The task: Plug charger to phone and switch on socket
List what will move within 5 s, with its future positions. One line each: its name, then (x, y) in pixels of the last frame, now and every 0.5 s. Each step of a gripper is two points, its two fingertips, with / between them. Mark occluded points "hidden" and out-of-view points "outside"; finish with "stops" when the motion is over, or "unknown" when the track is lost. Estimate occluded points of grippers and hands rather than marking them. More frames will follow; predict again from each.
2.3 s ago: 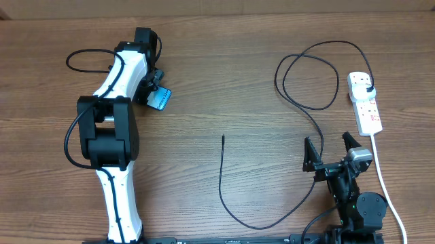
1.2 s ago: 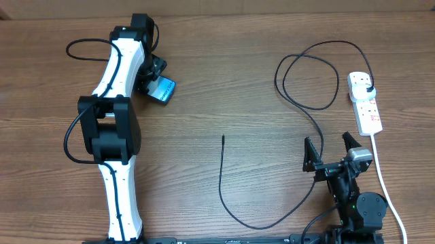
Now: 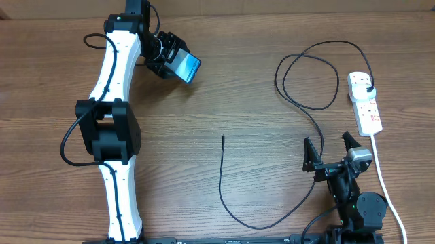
blue-screen smartphone: (181, 65) (192, 62) (201, 59) (205, 57) (207, 56) (208, 56) (208, 56) (209, 57) (209, 57) (206, 59) (197, 70)
robot's left gripper: (178, 72)/(188, 52) (190, 70)/(199, 48) (199, 68)/(205, 44) (204, 65)/(208, 40) (205, 65)/(209, 40) (205, 65)/(209, 40) (206, 65)/(210, 40) (206, 65)/(210, 40) (206, 65)/(210, 40) (203, 67)/(209, 42) (188, 82)/(198, 61)

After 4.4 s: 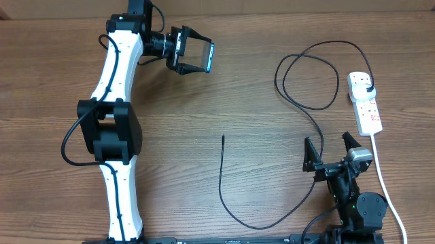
blue-screen smartphone: (208, 57) (199, 68) (193, 76) (197, 75) (197, 75) (197, 75) (196, 75) (198, 74) (211, 72) (232, 78) (251, 87)
robot's left gripper: (205, 66)/(210, 41) (191, 78)/(200, 56) (191, 85)/(203, 65) (192, 83)/(205, 63) (192, 82)/(205, 63) (192, 82)/(205, 63) (190, 82)/(203, 63) (189, 81)/(203, 63) (200, 73)/(217, 55) (224, 83)/(241, 66) (242, 93)/(258, 74)
robot's right gripper: (308, 139)/(343, 134) (308, 139)/(343, 134) (309, 138)/(344, 133) (313, 136)/(343, 134) (318, 131)/(348, 132) (296, 101)/(318, 104) (277, 99)/(289, 111) (279, 90)/(291, 103) (274, 87)/(286, 104) (258, 90)/(273, 106) (262, 88)/(278, 105)

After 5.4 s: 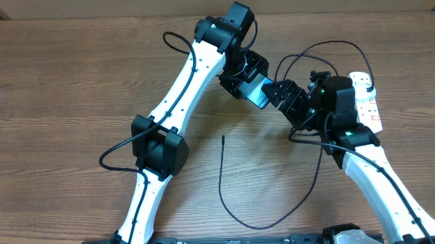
blue-screen smartphone: (256, 90) (261, 98) (263, 101) (265, 103) (269, 107) (270, 104) (270, 105) (271, 98) (272, 90) (273, 81) (267, 70)
robot's left gripper: (248, 96)/(264, 76) (255, 100)/(272, 82) (255, 101)/(273, 83) (259, 105)/(278, 88) (262, 107)/(281, 90) (262, 106)/(281, 89) (259, 109)/(285, 86) (242, 99)/(266, 74) (209, 82)/(229, 53) (214, 73)/(233, 44) (223, 69)/(241, 40)
robot's right gripper: (263, 88)/(280, 106) (262, 88)/(279, 106) (264, 91)/(277, 103) (266, 94)/(275, 101) (269, 97)/(273, 101) (272, 99)/(272, 99) (272, 99)/(272, 99) (274, 98)/(274, 99) (276, 92)/(276, 92) (277, 83)/(277, 83) (271, 73)/(271, 73)

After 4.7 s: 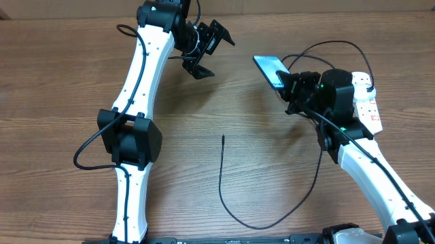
blue-screen smartphone: (273, 73) (264, 69) (259, 65) stops
robot's left gripper: (215, 73)/(233, 44) (227, 69)/(246, 40) (244, 68)/(263, 38) (248, 66)/(264, 42) (250, 63)/(261, 45) (252, 60)/(259, 49) (252, 60)/(259, 49) (253, 59)/(259, 50) (254, 58)/(258, 51) (255, 55)/(258, 51) (256, 54)/(258, 51)
robot's right gripper: (276, 74)/(276, 74) (268, 73)/(268, 73) (263, 68)/(263, 69) (262, 68)/(262, 68) stops

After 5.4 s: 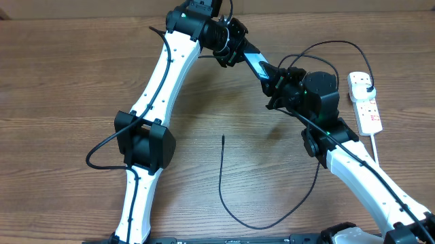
blue-screen smartphone: (256, 64) (256, 64) (257, 65) (243, 65) (216, 62) (197, 66) (191, 69) (193, 63) (195, 57) (188, 41) (174, 31)
robot's left gripper: (256, 54)/(257, 52) (255, 55)/(256, 54) (254, 55)/(255, 54) (253, 54)/(253, 54) (216, 47)/(216, 46) (198, 50)/(198, 50) (197, 53)/(198, 53) (197, 53)/(198, 53) (203, 40)/(203, 39) (192, 17)/(192, 16) (183, 9)/(183, 9)
robot's right gripper: (259, 66)/(258, 68) (260, 65)/(257, 71) (262, 60)/(254, 76) (265, 52)/(251, 83) (264, 52)/(252, 83) (256, 62)/(258, 90) (243, 109)/(263, 126) (243, 122)/(265, 136) (243, 120)/(271, 131) (238, 132)/(269, 139) (225, 147)/(254, 148)

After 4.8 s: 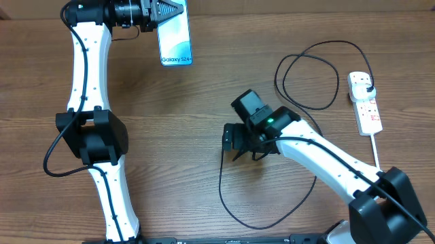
robot's right gripper: (227, 142)/(257, 145) (225, 150)/(253, 150) (219, 147)/(246, 146) (217, 148)/(242, 146) (220, 148)/(238, 147) (221, 146)/(234, 145) (226, 146)/(229, 146) (227, 146)/(227, 146) (215, 144)/(215, 144) (196, 145)/(196, 145) (191, 128)/(191, 128)

